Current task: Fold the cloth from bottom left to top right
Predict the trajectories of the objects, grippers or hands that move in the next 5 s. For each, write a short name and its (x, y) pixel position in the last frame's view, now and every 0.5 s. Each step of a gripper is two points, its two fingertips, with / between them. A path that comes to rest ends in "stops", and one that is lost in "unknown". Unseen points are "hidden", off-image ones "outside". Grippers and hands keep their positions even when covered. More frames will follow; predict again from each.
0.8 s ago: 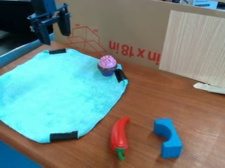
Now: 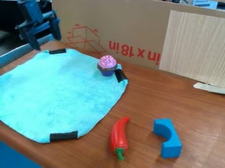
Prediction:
turquoise cloth: (56, 94) (56, 94) (56, 94) (56, 94) (56, 94) (56, 94) (56, 94) (56, 94) (58, 92) (60, 90) (68, 91)
robot gripper: (38, 50)/(59, 40) (19, 57)/(41, 48) (5, 67)/(24, 57) (0, 81)/(14, 71) (0, 93)/(9, 82) (0, 96)/(4, 86) (0, 96)/(1, 87) (0, 95)/(0, 88) (0, 84)/(0, 82) (1, 65)/(3, 63) (32, 58)/(36, 56)

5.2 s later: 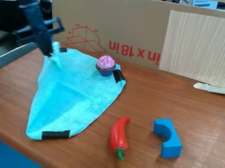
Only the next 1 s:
turquoise cloth: (72, 92) (80, 91) (89, 88)
robot gripper: (48, 56)/(52, 55) (79, 56)/(82, 54) (103, 51)/(107, 50)

